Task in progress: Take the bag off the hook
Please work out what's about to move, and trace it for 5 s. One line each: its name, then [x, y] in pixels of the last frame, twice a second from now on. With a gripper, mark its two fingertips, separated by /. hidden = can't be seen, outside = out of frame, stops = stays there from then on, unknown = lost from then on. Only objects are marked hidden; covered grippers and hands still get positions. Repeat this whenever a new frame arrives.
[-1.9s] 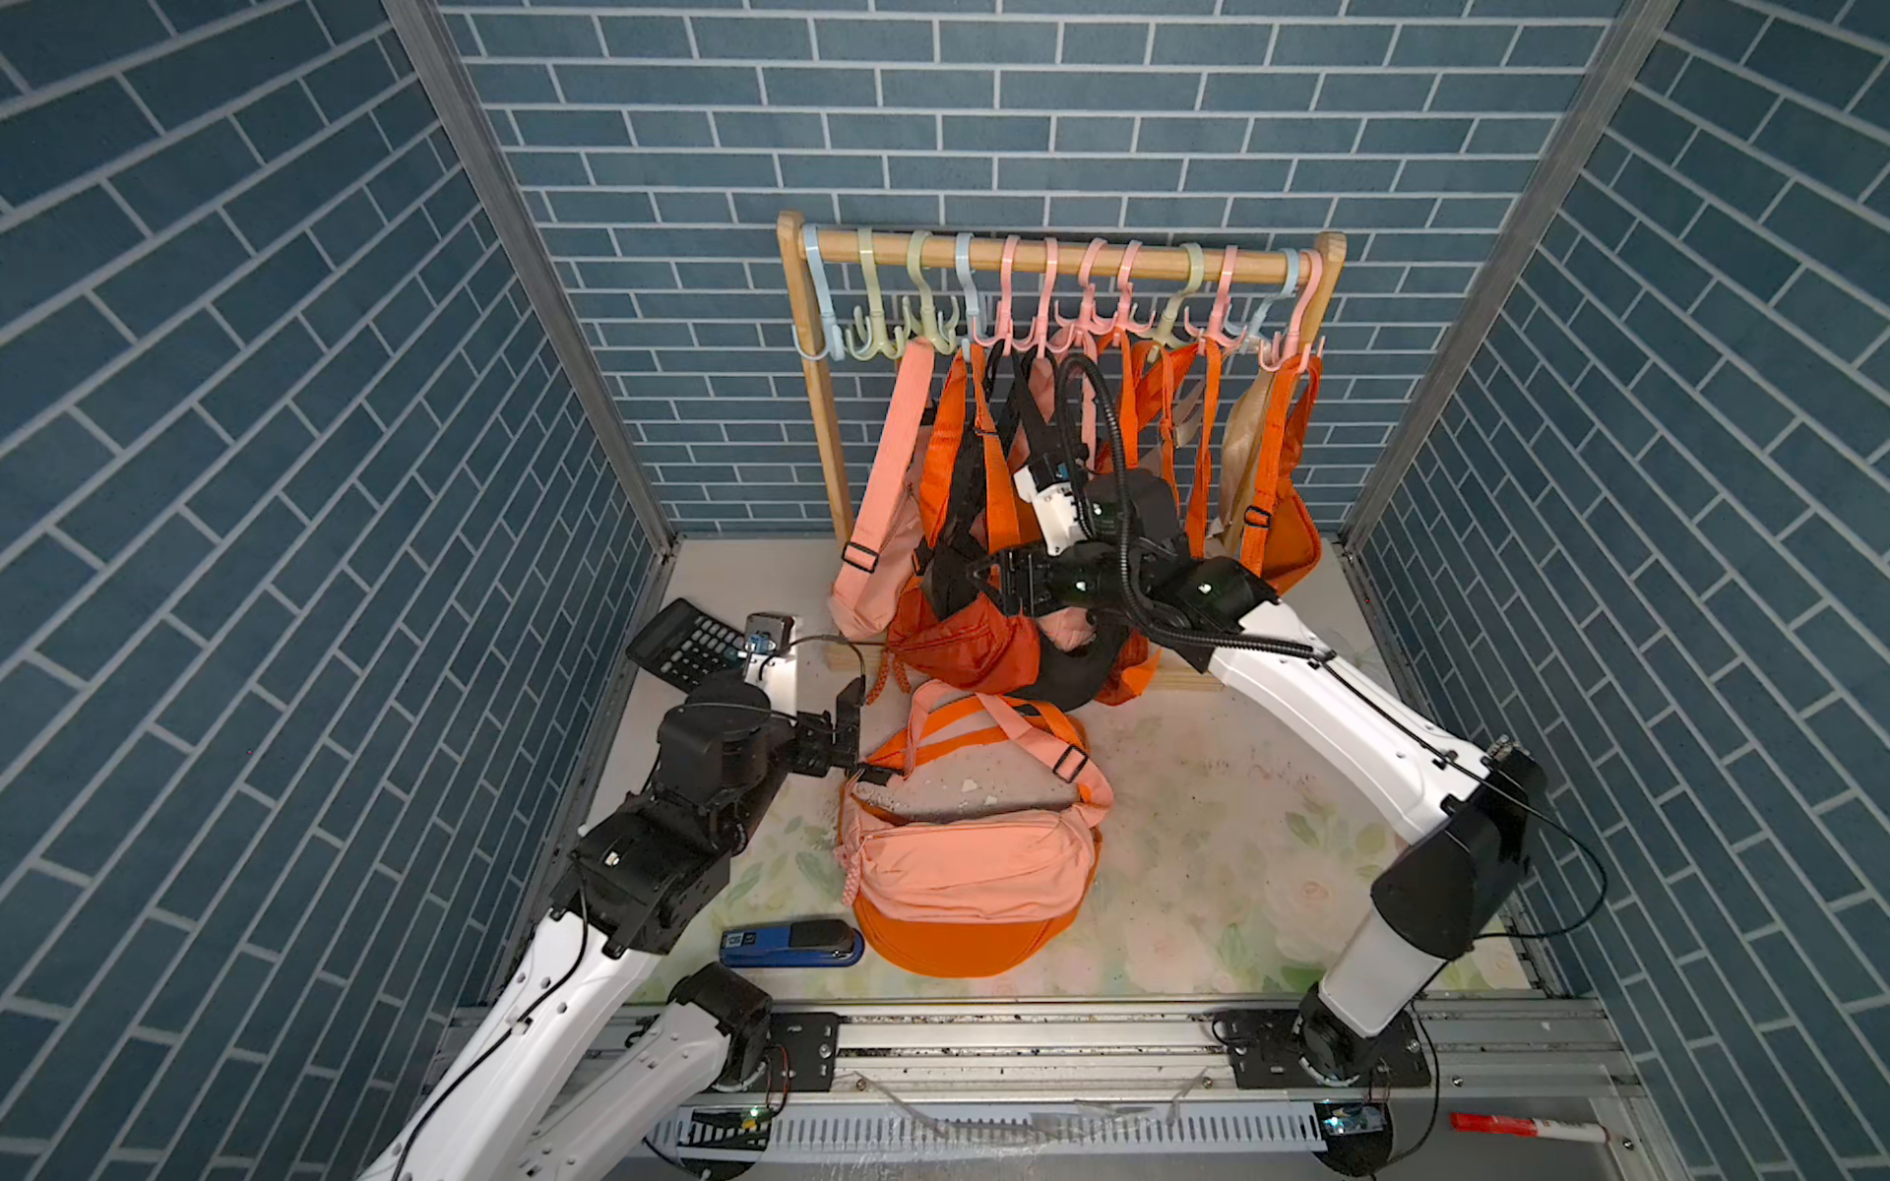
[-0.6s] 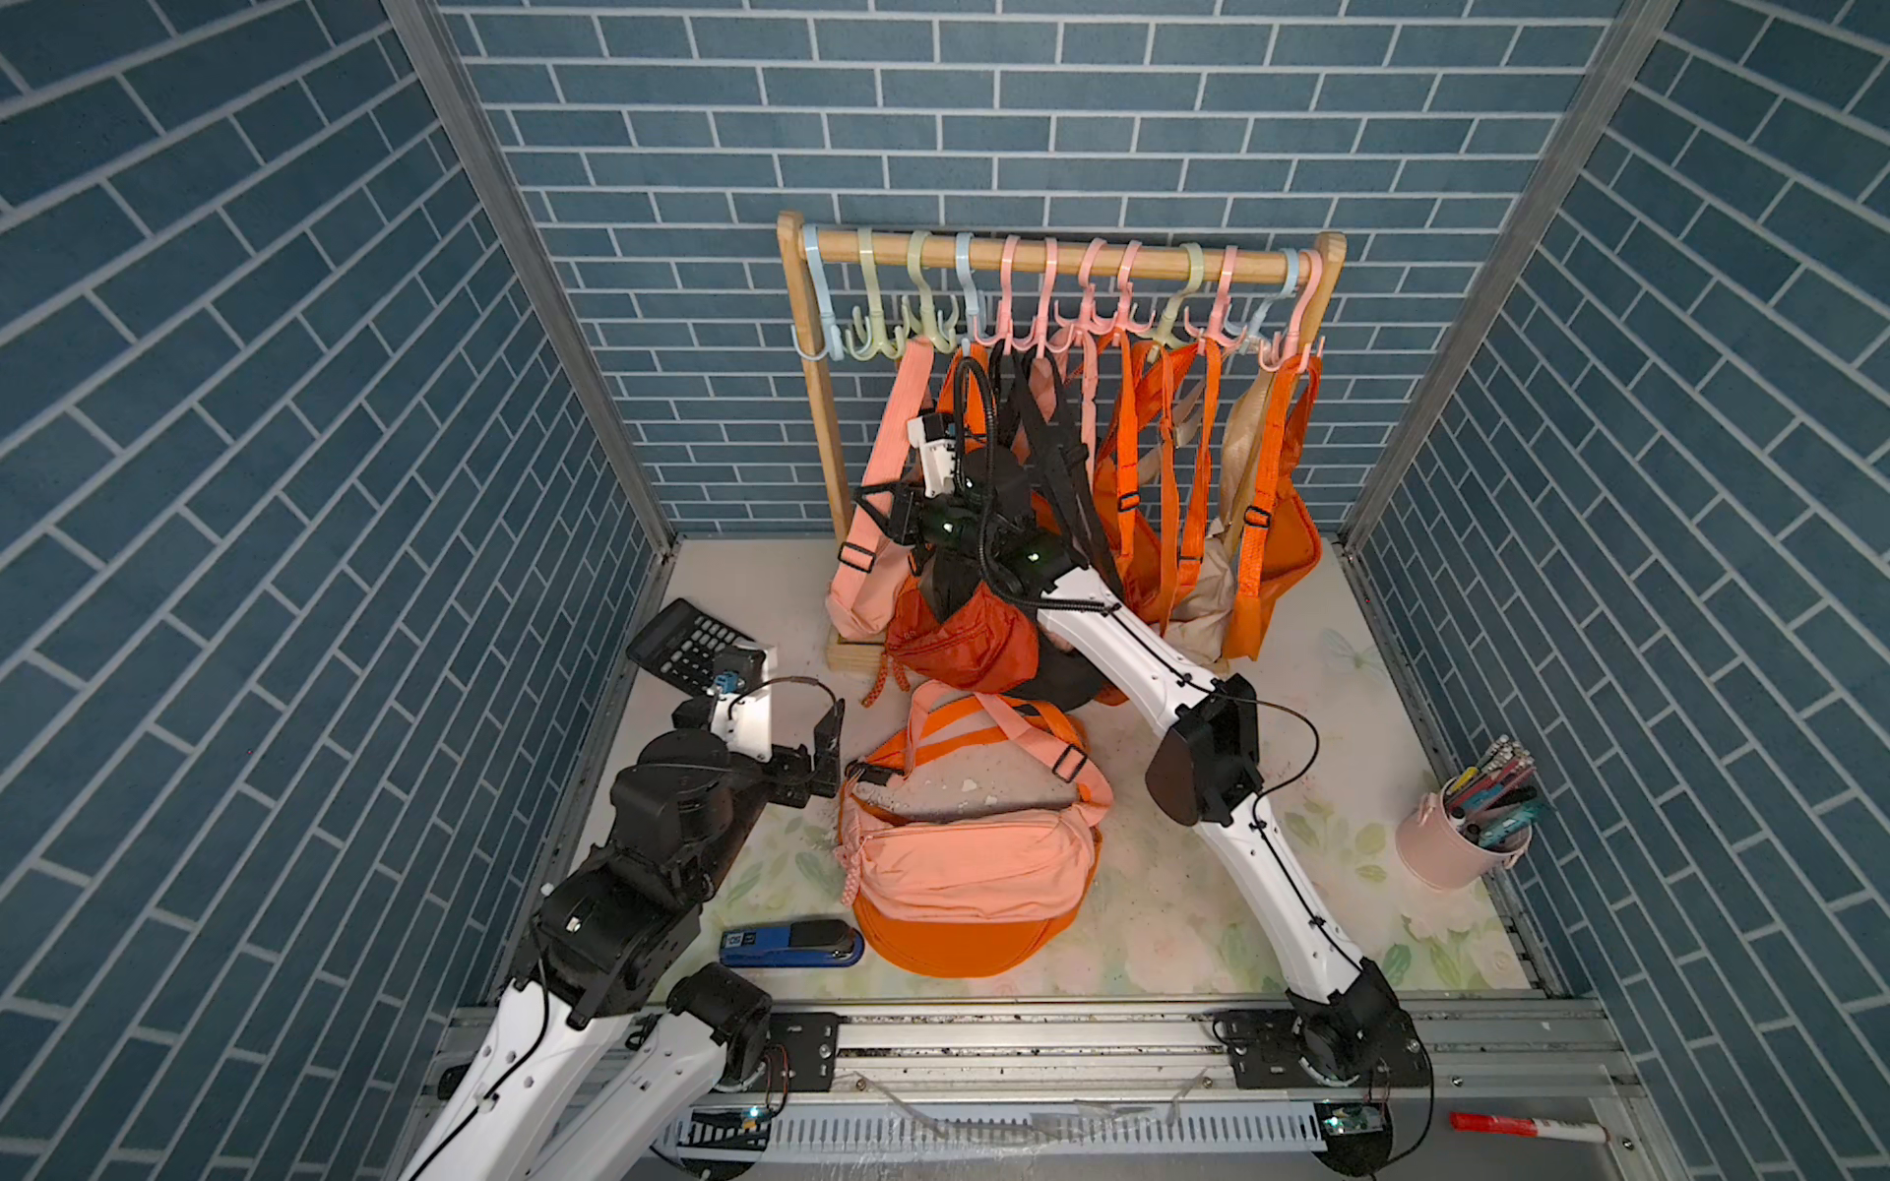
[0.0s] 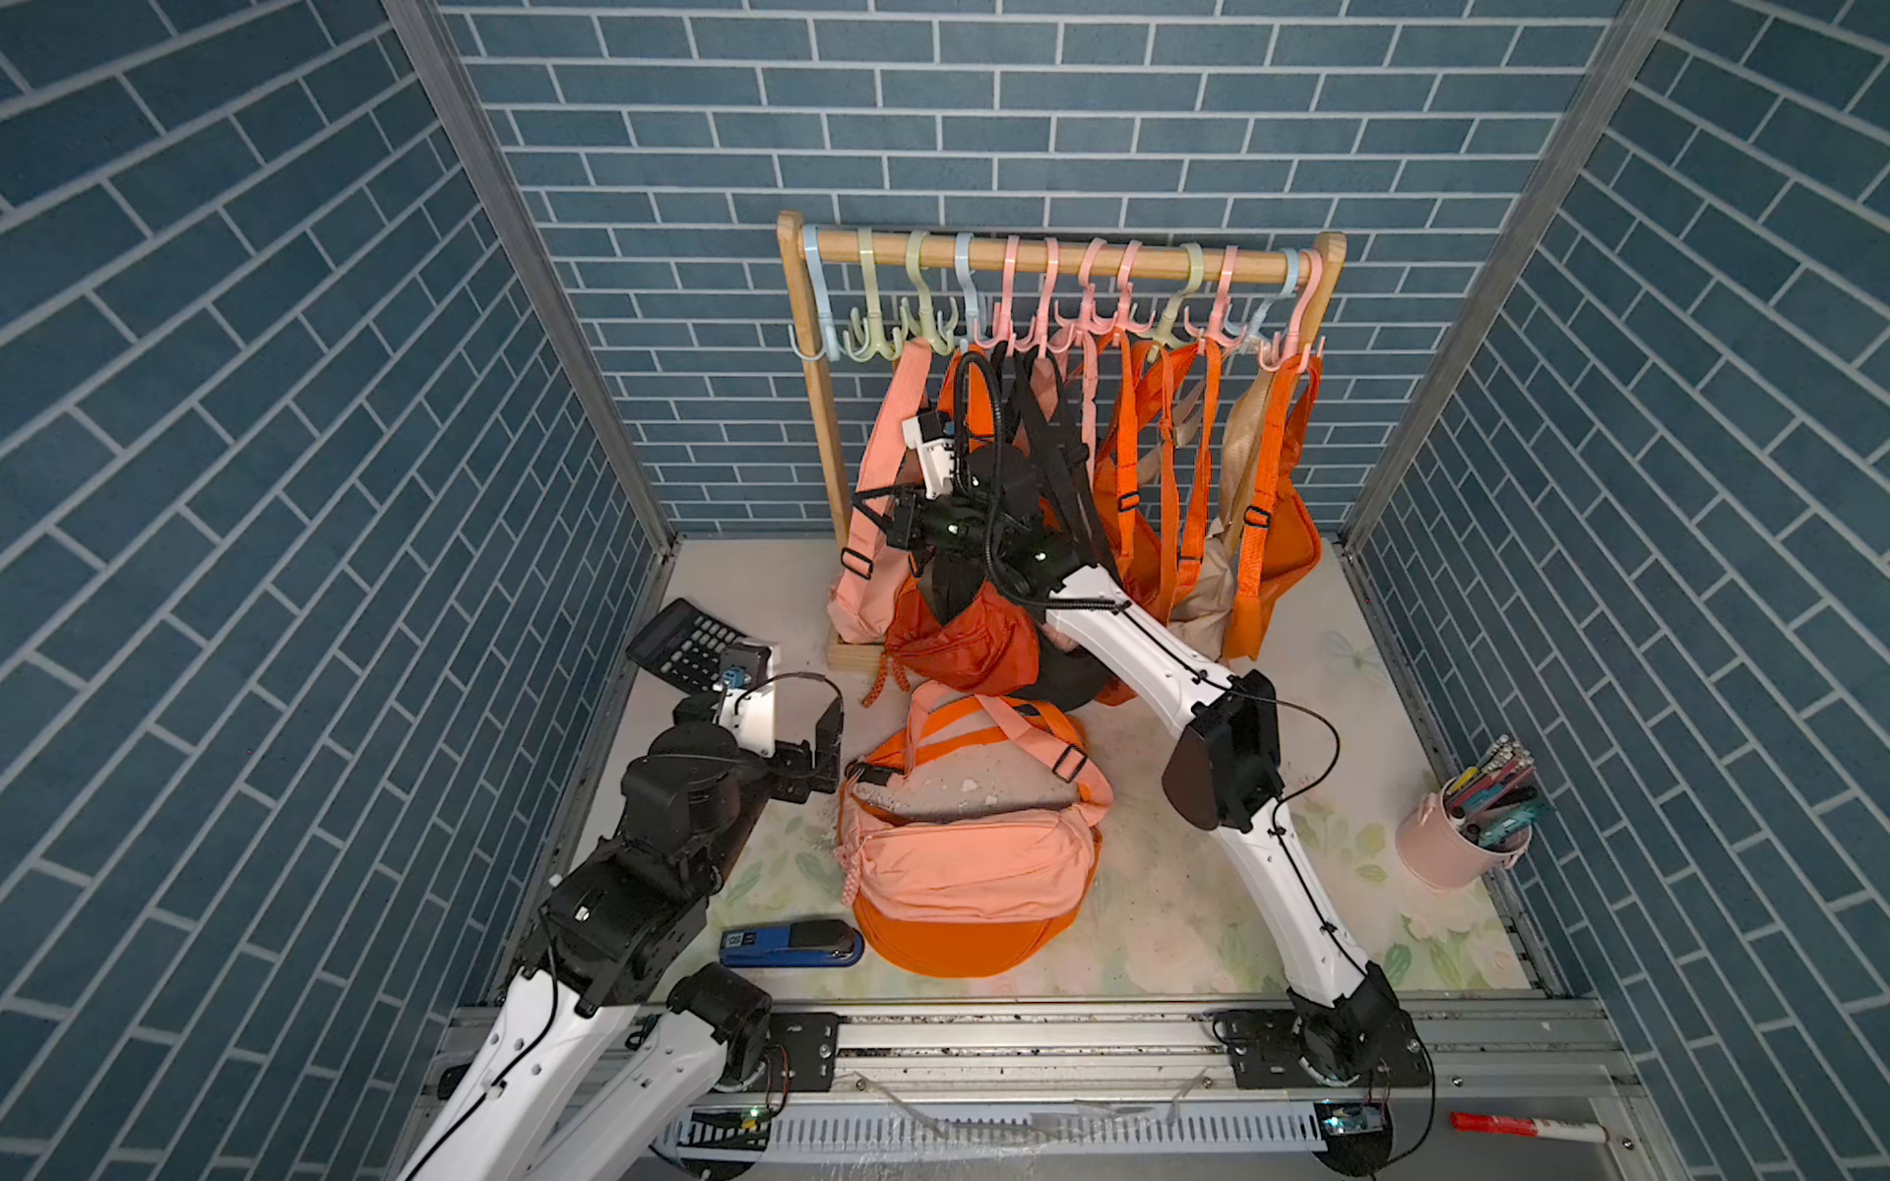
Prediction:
pink sling bag: [874, 526] [879, 536] [895, 550] [926, 560] [939, 563] [950, 566] [952, 570] [947, 576] [945, 577] [943, 559] [937, 533]
left gripper: [839, 703]/[824, 720] [841, 697]/[827, 715] [854, 692]/[840, 704] [877, 663]/[859, 672] [885, 602]/[868, 615] [890, 537]/[875, 555] [912, 478]/[893, 493] [937, 426]/[915, 430] [950, 394]/[930, 393] [954, 369]/[943, 367] [943, 364]/[934, 361]
right gripper: [850, 493]/[856, 502] [861, 498]/[864, 507] [903, 514]/[906, 523] [963, 509]/[966, 518] [992, 502]/[995, 511] [1015, 496]/[1018, 505] [1022, 498]/[1025, 507] [1016, 508]/[1019, 517] [1012, 511]/[1014, 520] [1006, 487]/[1009, 496] [1004, 445]/[1007, 454]

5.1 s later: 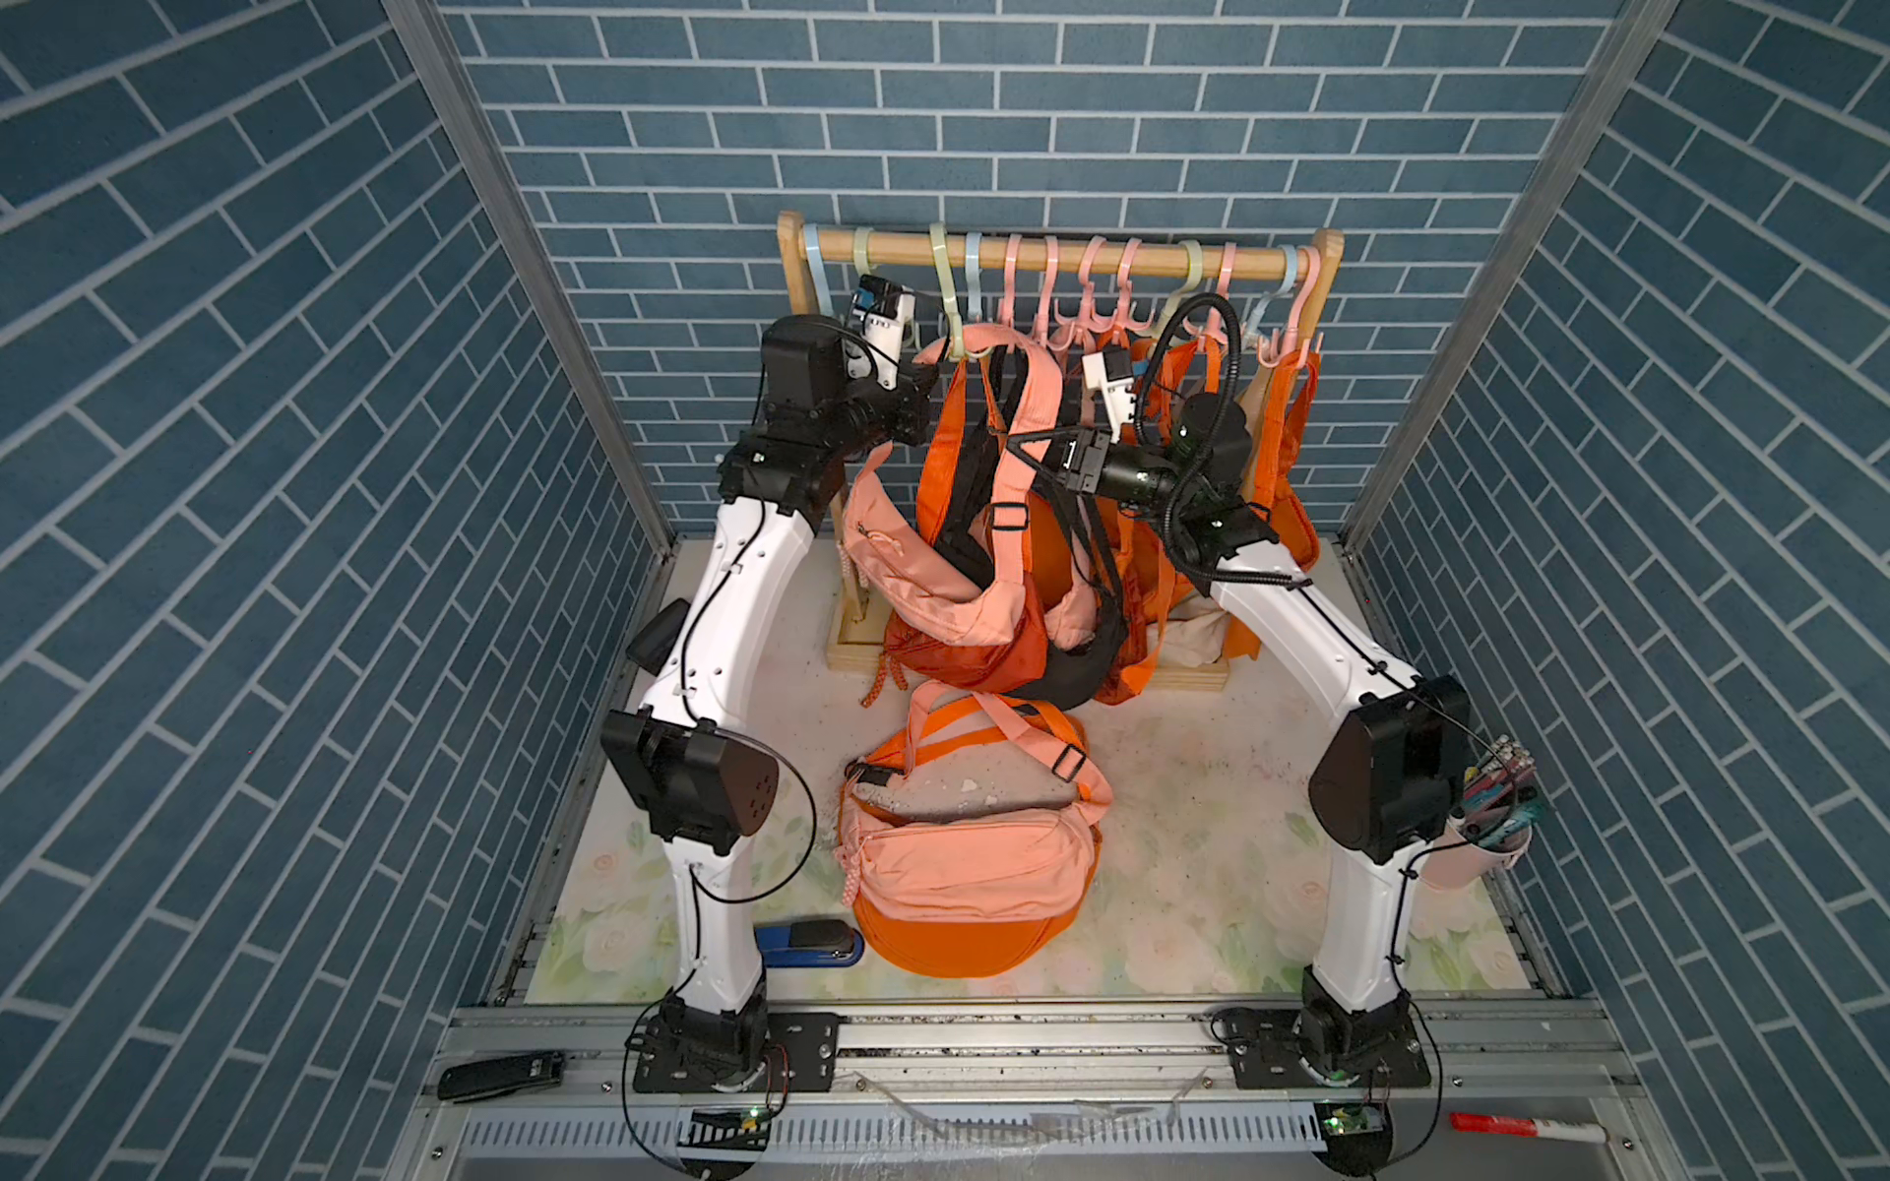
pink sling bag: [936, 528] [939, 505] [942, 493] [935, 522] [929, 594] [923, 687] [918, 781] [931, 834] [948, 847] stops
left gripper: [939, 366]/[930, 363] [927, 375]/[918, 372] [916, 319]/[907, 316] [887, 361]/[878, 358] [852, 446]/[843, 443] [815, 554]/[804, 551] [777, 661]/[766, 658] [804, 718]/[794, 715] [870, 688]/[861, 685] [893, 683]/[884, 683] [899, 676]/[885, 675]
right gripper: [1004, 437]/[1007, 446] [1007, 375]/[1010, 384] [1001, 360]/[1004, 369] [1003, 393]/[1006, 402] [1013, 466]/[1014, 476] [1025, 559]/[1025, 571] [1038, 651]/[1036, 665] [1035, 725]/[1034, 736] [1049, 712]/[1049, 724] stops

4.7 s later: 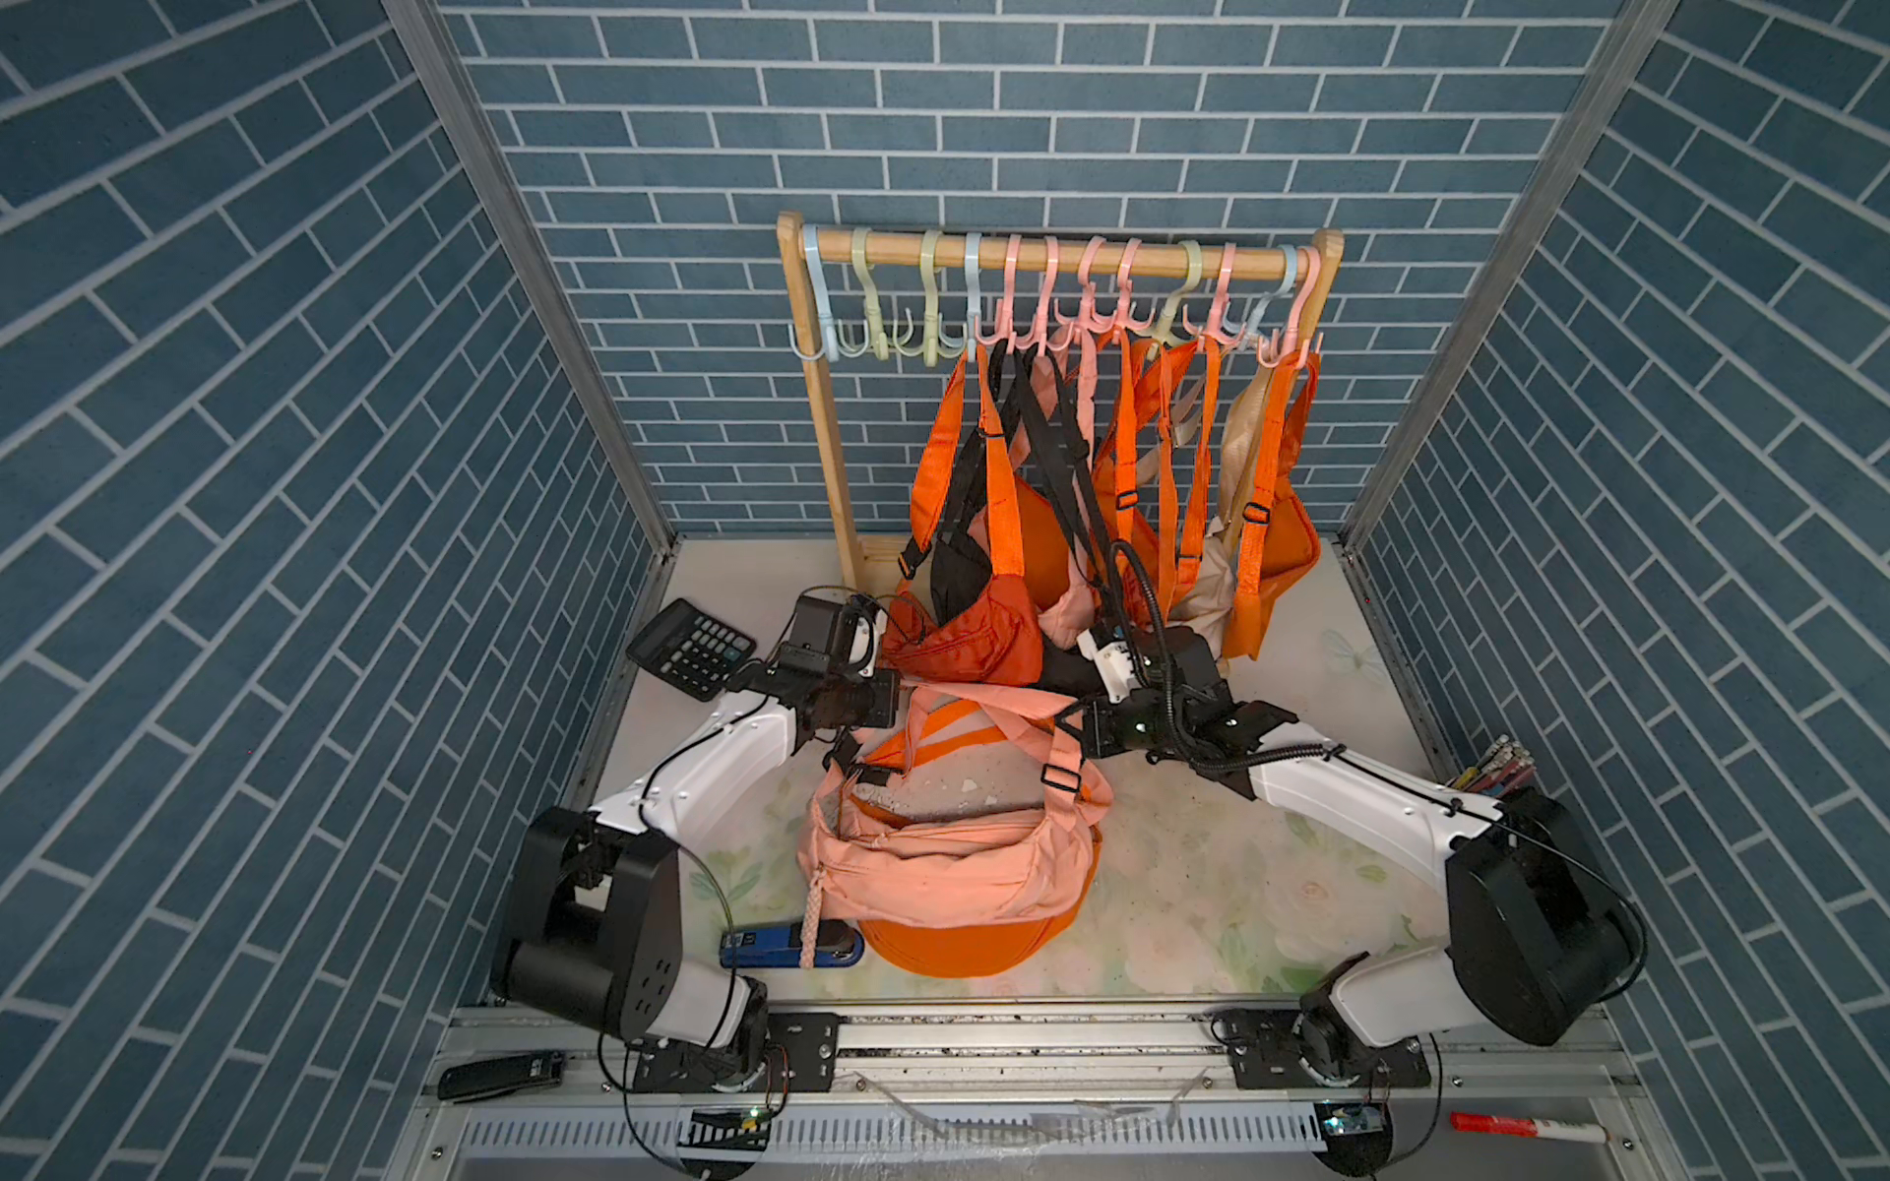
left gripper: [901, 682]/[892, 682] [898, 673]/[881, 672] [895, 664]/[871, 661] [895, 659]/[874, 661] [885, 658]/[864, 664] [880, 655]/[859, 661] [886, 655]/[865, 661] [886, 654]/[865, 660] [900, 620]/[880, 626] [936, 537]/[916, 543] [951, 466]/[927, 466]
right gripper: [1054, 715]/[1054, 726] [1054, 715]/[1054, 731] [1054, 715]/[1054, 735] [1028, 660]/[1031, 683] [1002, 566]/[1007, 587] [972, 511]/[978, 531] [966, 496]/[972, 517] [975, 493]/[980, 509] [984, 505]/[987, 514] [992, 514]/[995, 523] [992, 520]/[995, 528]

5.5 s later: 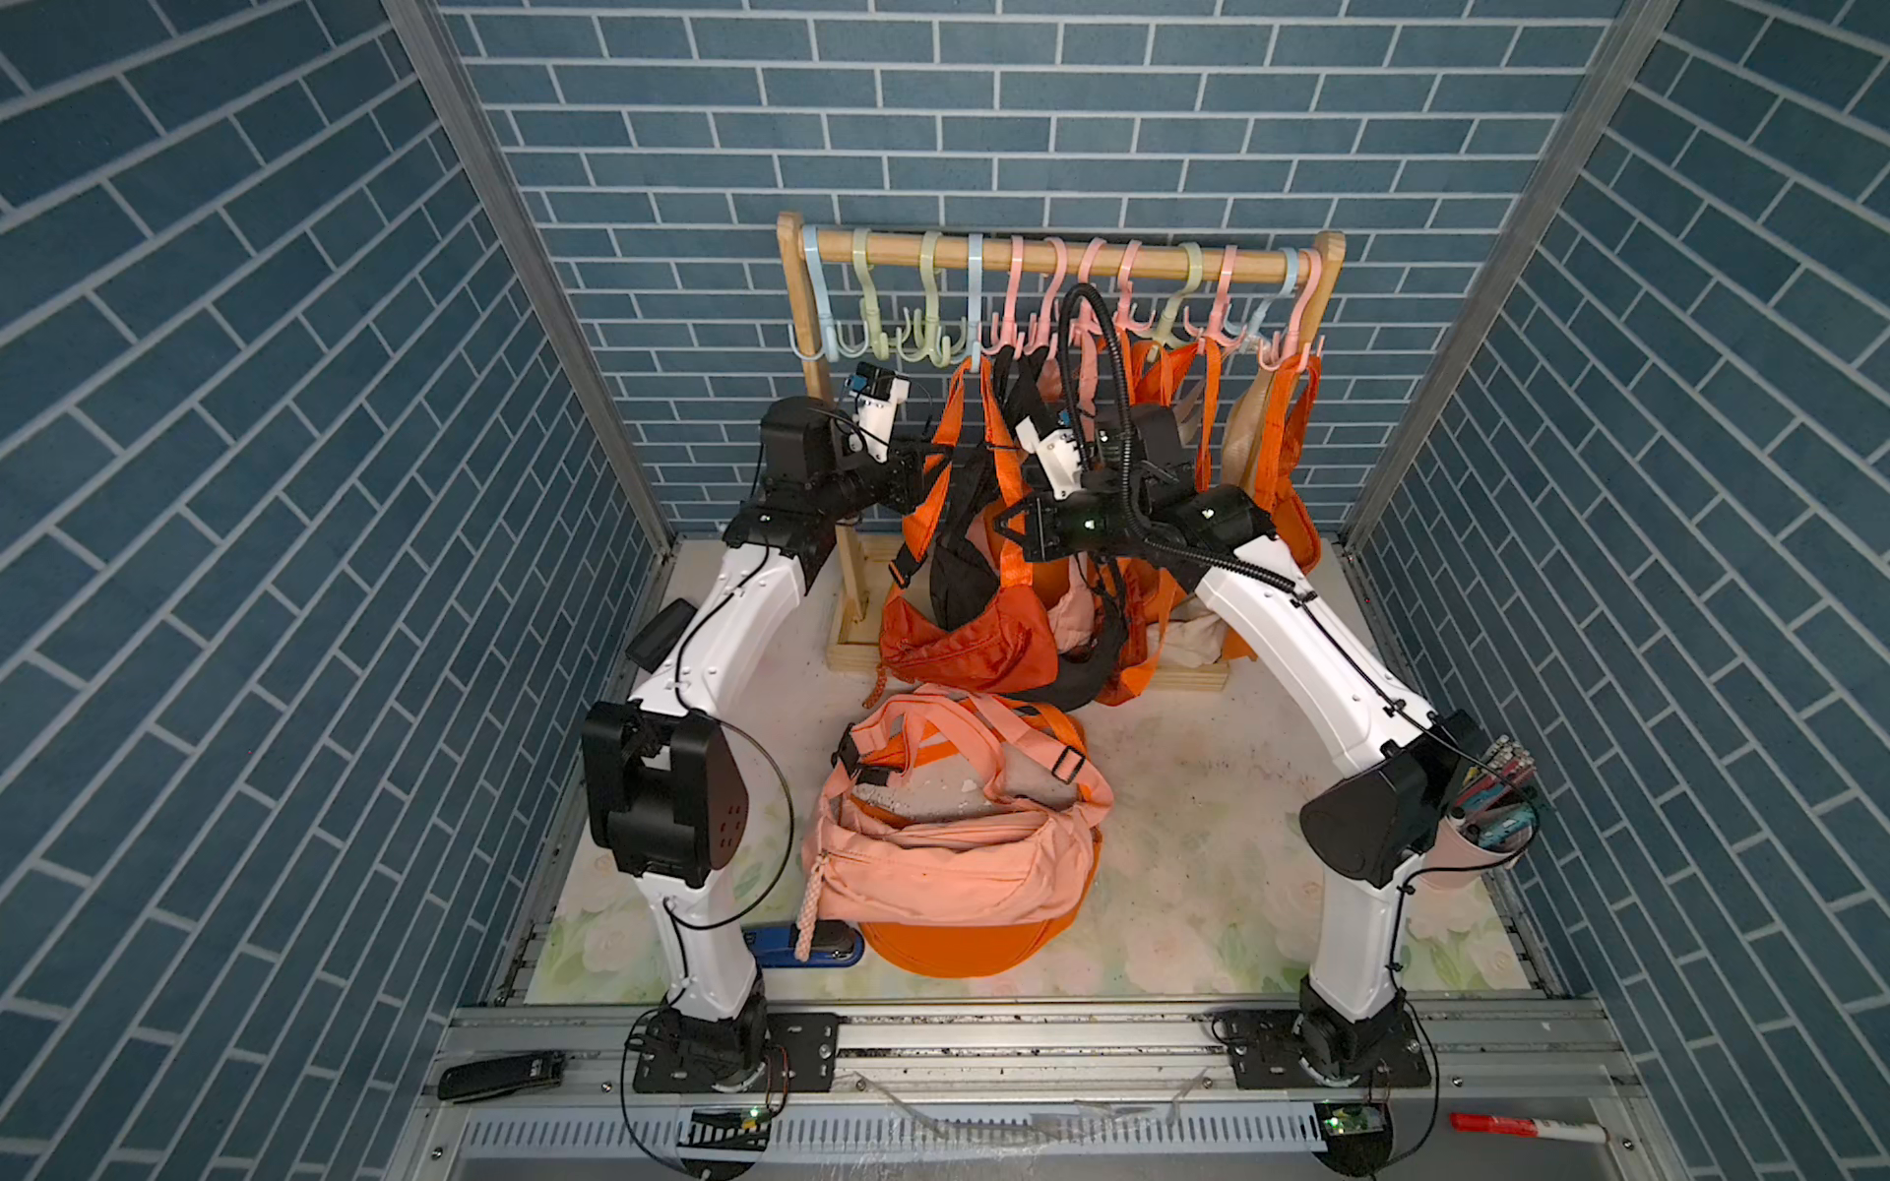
dark orange waist bag: [972, 590] [969, 585] [964, 548] [954, 520] [939, 552] [927, 644] [930, 791] [945, 827] [954, 824] stops
left gripper: [954, 452]/[930, 443] [942, 434]/[933, 431] [932, 387]/[923, 384] [907, 351]/[898, 351] [847, 396]/[836, 393] [774, 514]/[759, 508] [729, 682]/[712, 676] [815, 655]/[803, 653] [880, 602]/[871, 599] [891, 601]/[878, 600] [903, 600]/[885, 602]
right gripper: [992, 520]/[995, 528] [992, 517]/[995, 526] [1000, 477]/[1003, 486] [1007, 484]/[1010, 493] [1016, 523]/[1016, 534] [1025, 605]/[1025, 617] [1081, 706]/[1075, 720] [1045, 712]/[1045, 723] [1057, 691]/[1057, 703] stops

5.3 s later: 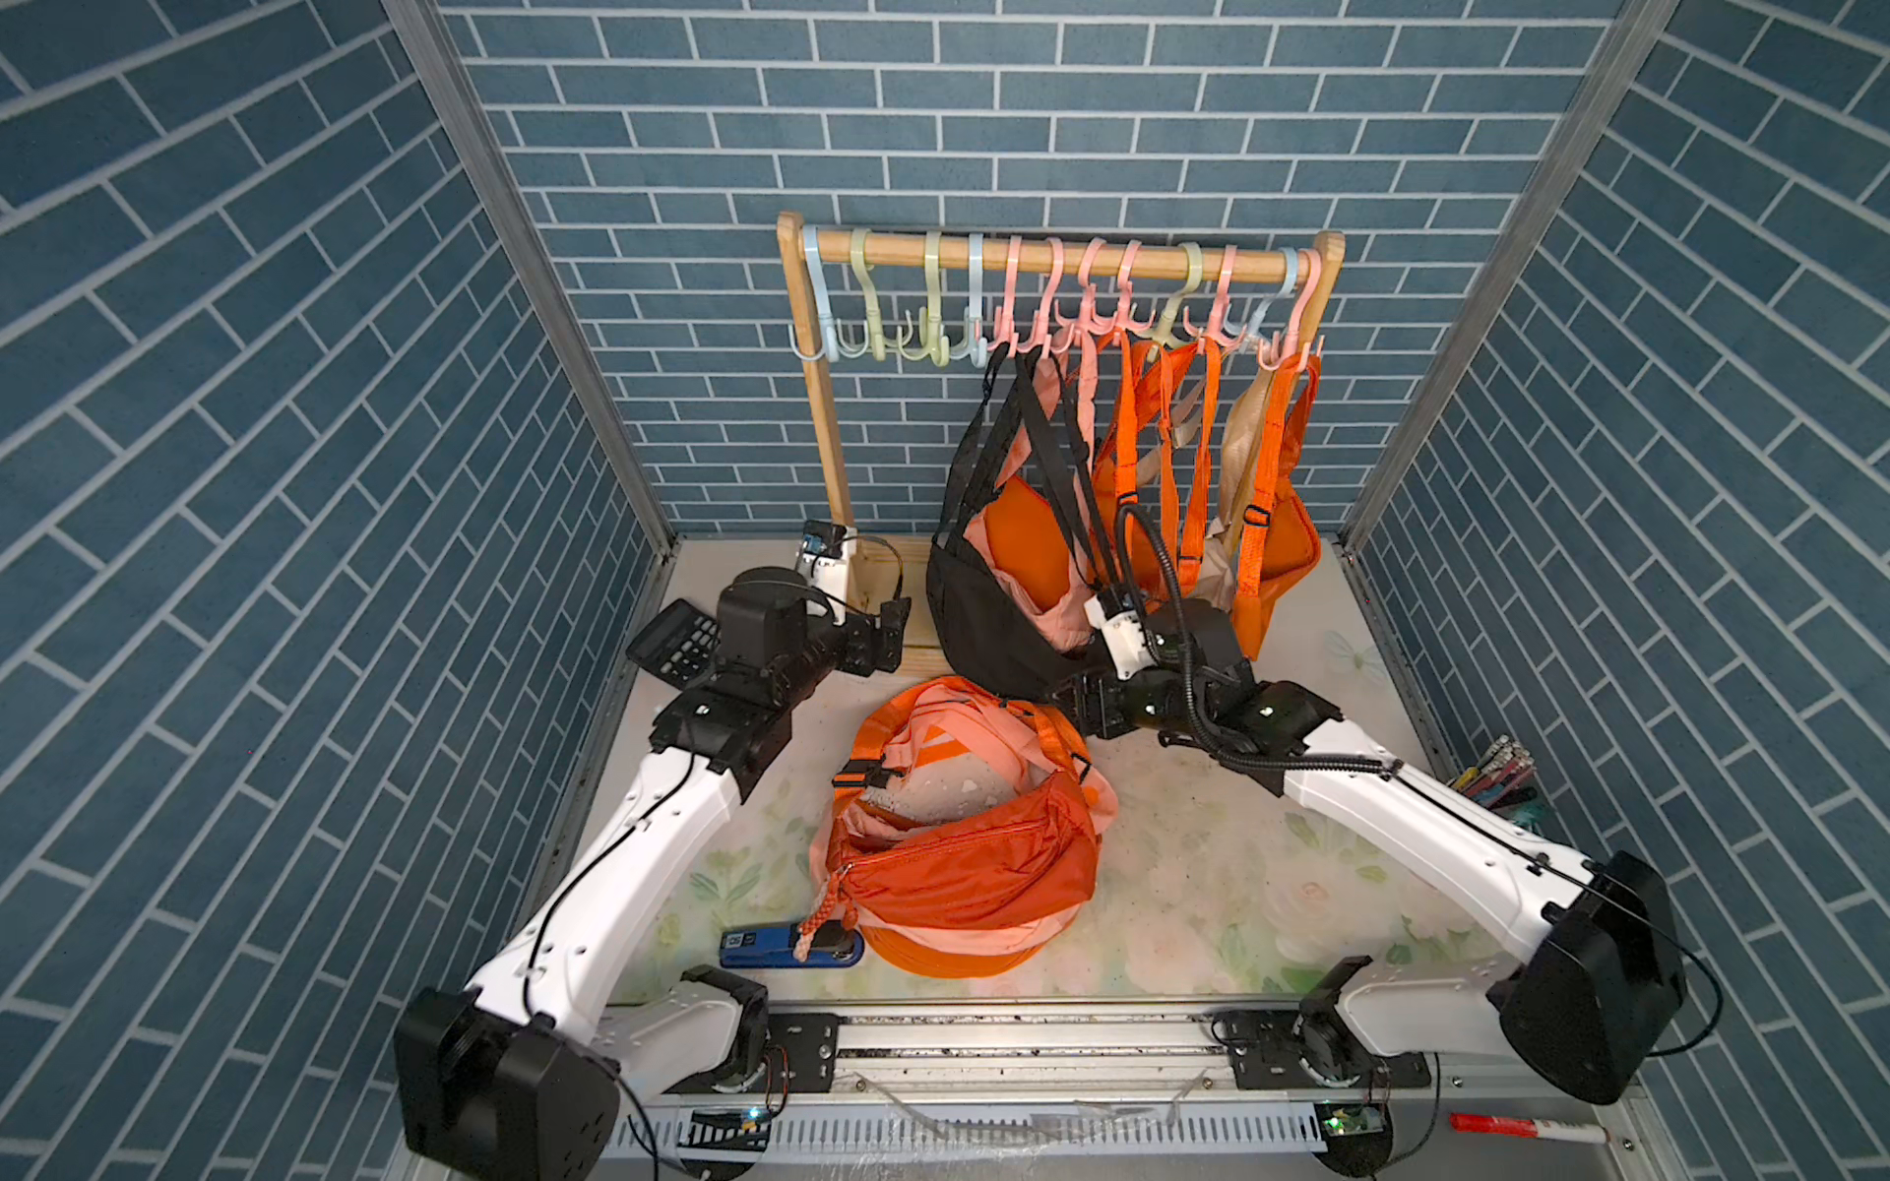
left gripper: [910, 599]/[889, 602] [898, 610]/[878, 615] [887, 620]/[866, 627] [882, 626]/[862, 635] [889, 626]/[868, 632] [922, 567]/[900, 571] [957, 502]/[935, 503] [981, 451]/[963, 448] [983, 434]/[972, 431] [969, 399]/[960, 396] [957, 362]/[948, 359]
right gripper: [1048, 685]/[1054, 709] [1040, 600]/[1046, 622] [1032, 515]/[1038, 536] [1023, 466]/[1029, 484] [1019, 472]/[1022, 481] [1041, 474]/[1044, 483] [1059, 480]/[1062, 489] [1067, 487]/[1070, 496] [1069, 487]/[1072, 496] [1063, 458]/[1066, 466] [1083, 419]/[1084, 428]

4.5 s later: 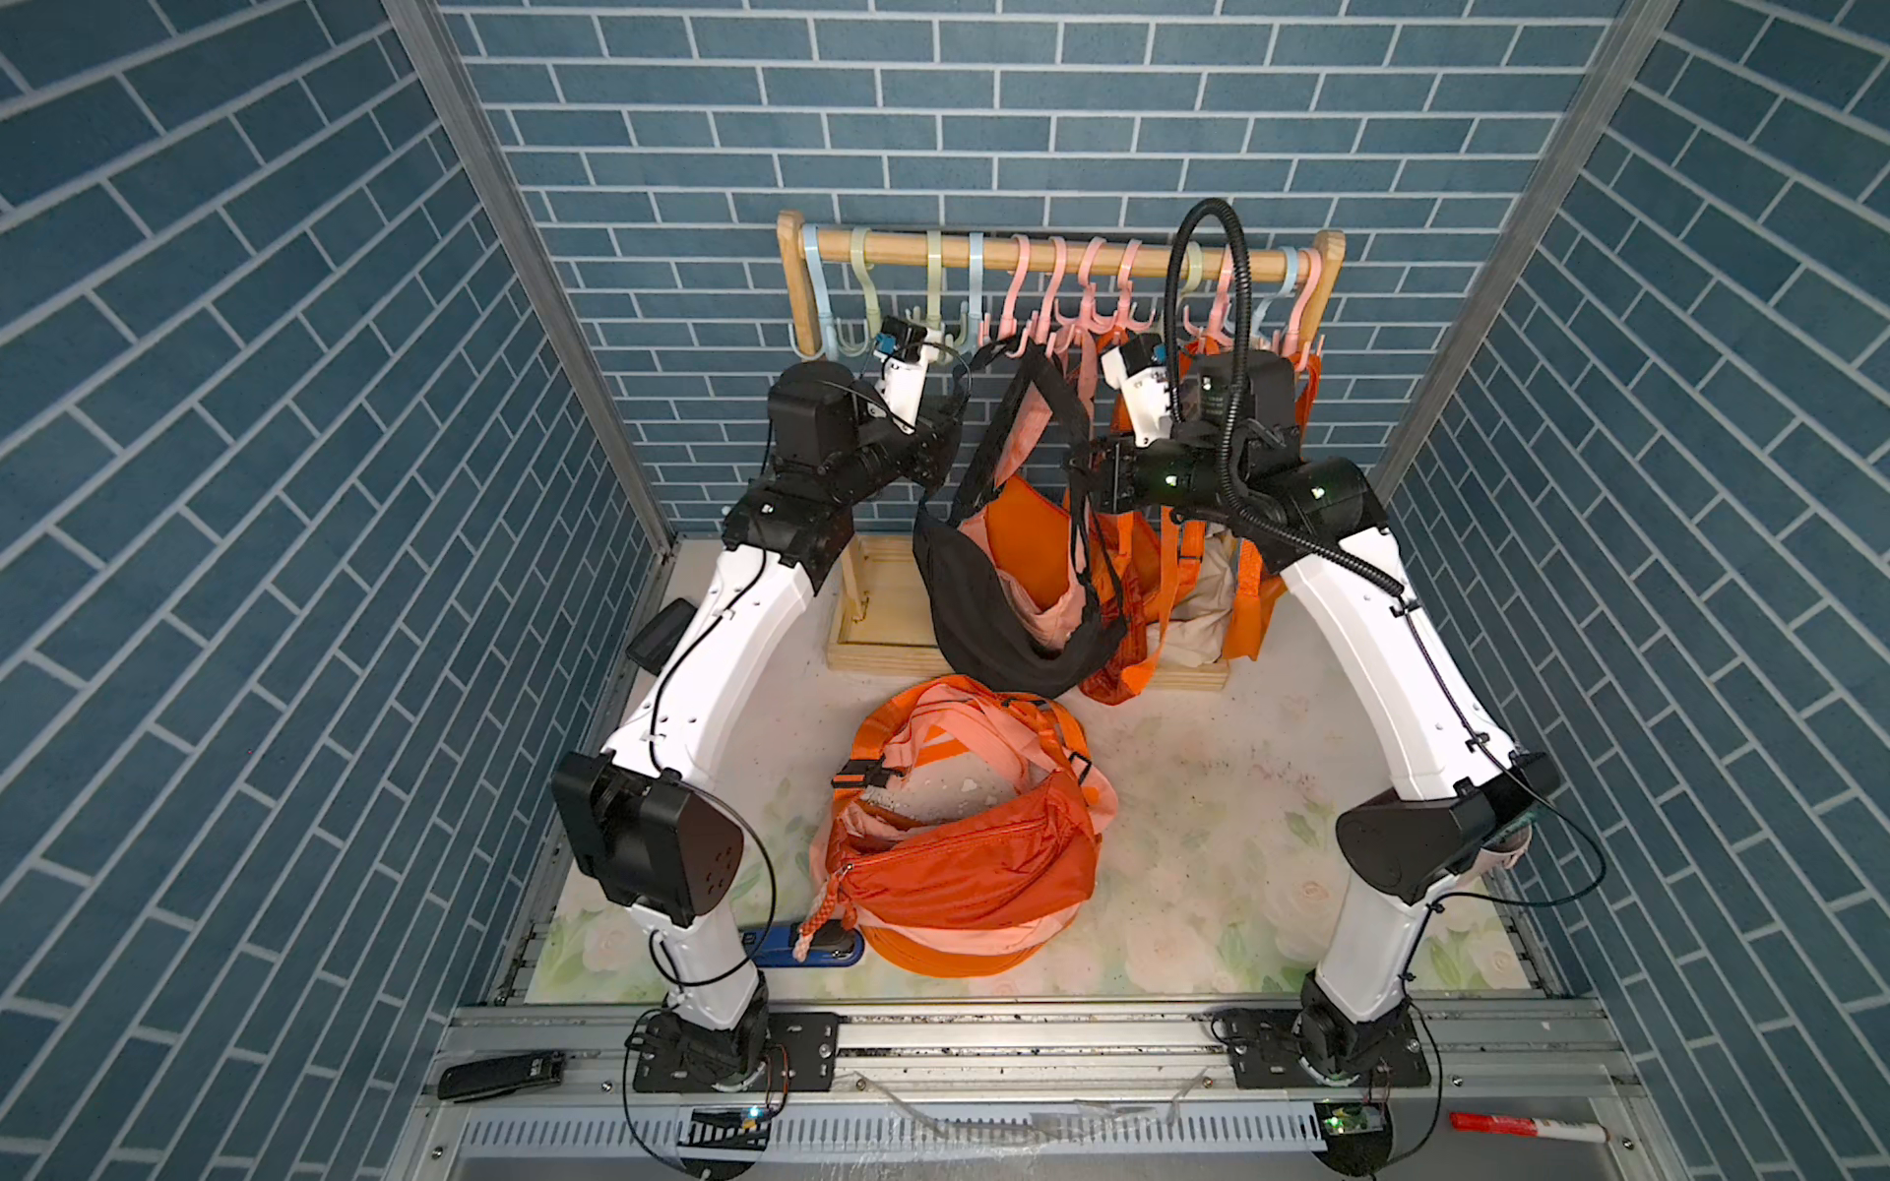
black sling bag: [995, 552] [995, 530] [995, 509] [995, 487] [989, 466] [987, 460] [997, 464] [1036, 554] [1060, 657] [1034, 764] [1004, 803]
left gripper: [969, 399]/[960, 396] [957, 362]/[948, 359] [945, 326]/[936, 323] [933, 289]/[924, 286] [925, 268]/[916, 265] [934, 274]/[925, 271] [915, 285]/[903, 281] [913, 410]/[901, 405] [908, 551]/[896, 543] [883, 650]/[871, 645] [862, 676]/[851, 676]
right gripper: [1063, 458]/[1066, 466] [1083, 419]/[1084, 428] [1103, 381]/[1102, 390] [1122, 342]/[1119, 351] [1110, 324]/[1107, 333] [1105, 334]/[1102, 344] [1145, 351]/[1142, 363] [1217, 423]/[1212, 435] [1262, 518]/[1256, 532] [1192, 589]/[1188, 602] [1111, 611]/[1111, 623]

